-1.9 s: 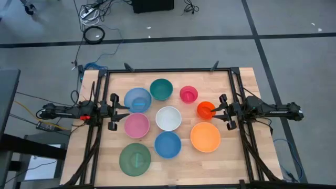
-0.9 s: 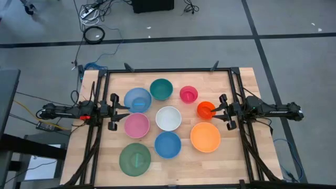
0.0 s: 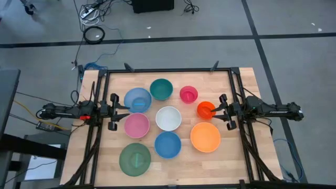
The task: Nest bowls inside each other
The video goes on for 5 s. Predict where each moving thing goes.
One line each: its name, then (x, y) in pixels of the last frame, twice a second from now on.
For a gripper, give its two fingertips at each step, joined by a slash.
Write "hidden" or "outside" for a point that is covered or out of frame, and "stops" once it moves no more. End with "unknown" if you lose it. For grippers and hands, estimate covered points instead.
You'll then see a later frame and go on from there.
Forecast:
translucent green bowl: (135, 160) (135, 160) (135, 160) (135, 160) (135, 160) (135, 160) (135, 160) (135, 160) (134, 161) (132, 163) (130, 165)
robot's left gripper: (130, 109)/(130, 114) (130, 109)/(129, 114) (125, 104)/(124, 108) (120, 98)/(119, 102) (127, 97)/(128, 101) (129, 98)/(131, 102) (125, 120)/(125, 124) (121, 141)/(122, 145) (124, 147)/(124, 152) (125, 146)/(126, 151) (128, 152)/(128, 152)
robot's right gripper: (212, 116)/(211, 112) (214, 114)/(213, 109) (221, 109)/(218, 105) (222, 108)/(219, 105) (217, 101)/(216, 97) (207, 102)/(207, 99) (201, 104)/(201, 100) (206, 99)/(207, 95) (203, 104)/(204, 100) stops

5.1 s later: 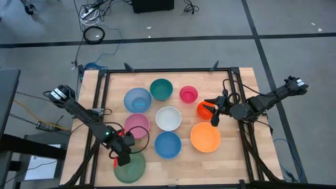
translucent green bowl: (130, 166) (131, 135) (127, 109) (130, 99) (134, 97) (136, 99) stops
robot's left gripper: (128, 152)/(128, 152) (124, 119)/(124, 119) (116, 91)/(116, 91) (121, 87)/(121, 87) (126, 86)/(126, 86) (127, 90)/(127, 90) (126, 89)/(127, 90) (127, 80)/(129, 82) (131, 85)/(133, 87) (135, 84)/(137, 86) (142, 85)/(143, 87)

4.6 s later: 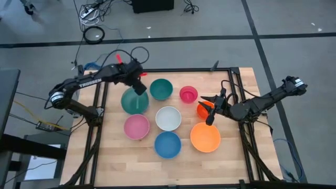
large orange bowl: (205, 137) (205, 137) (205, 137) (205, 137) (205, 137) (205, 137) (205, 137) (206, 137) (200, 133) (184, 123) (166, 113)
robot's left gripper: (138, 81)/(140, 83) (142, 86)/(144, 88) (142, 88)/(143, 90) (141, 88)/(143, 90) (141, 88)/(143, 90) (137, 91)/(139, 93) (134, 99)/(135, 102) (134, 98)/(136, 101) (134, 98)/(135, 101) (126, 98)/(128, 100) (118, 92)/(120, 94)
robot's right gripper: (199, 102)/(201, 98) (199, 102)/(201, 98) (199, 102)/(201, 98) (198, 103)/(200, 99) (198, 105)/(200, 100) (205, 125)/(206, 122) (219, 128)/(220, 126) (219, 134)/(221, 132) (217, 133)/(218, 132) (208, 123)/(208, 123) (171, 96)/(171, 96)

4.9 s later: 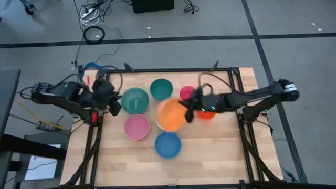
large orange bowl: (172, 115) (142, 104) (133, 98) (133, 99) stops
robot's left gripper: (120, 93)/(122, 96) (116, 87)/(117, 90) stops
robot's right gripper: (178, 101)/(178, 101) (147, 89)/(147, 89) (139, 85)/(139, 85) (140, 88)/(140, 88) (140, 92)/(142, 90) (141, 91)/(143, 89) (154, 95)/(155, 92) (174, 121)/(173, 118) (179, 126)/(178, 123) stops

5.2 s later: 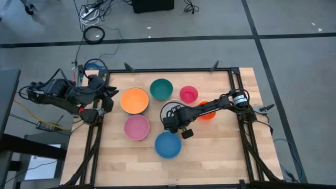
white bowl: (174, 112) (162, 103) (138, 91) (136, 94) (139, 94) (138, 98) (134, 99) stops
robot's left gripper: (117, 88)/(119, 91) (117, 88)/(119, 91) (117, 87)/(119, 90) (117, 87)/(119, 89) (117, 87)/(119, 90) (117, 87)/(119, 90) (119, 110)/(121, 112) (127, 127)/(128, 129) (123, 123)/(125, 125) stops
robot's right gripper: (181, 123)/(181, 123) (165, 118)/(165, 118) (139, 106)/(139, 106) (137, 107)/(137, 107) (140, 106)/(140, 106) (140, 109)/(140, 106) (148, 108)/(148, 105) (168, 108)/(168, 104) (172, 113)/(172, 109) stops

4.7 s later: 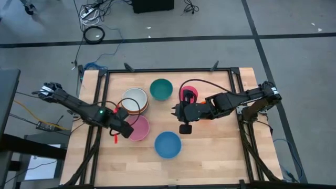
light pink bowl: (136, 127) (134, 128) (136, 129) (139, 130) (137, 118) (134, 104) (134, 100) stops
robot's left gripper: (125, 124)/(127, 126) (125, 124)/(127, 126) (126, 124)/(128, 126) (128, 125)/(128, 125) (129, 107)/(129, 107) (123, 90)/(123, 90) (126, 91)/(126, 91) (123, 89)/(126, 91) (122, 88)/(126, 91) (124, 85)/(128, 88) (125, 92)/(129, 94)

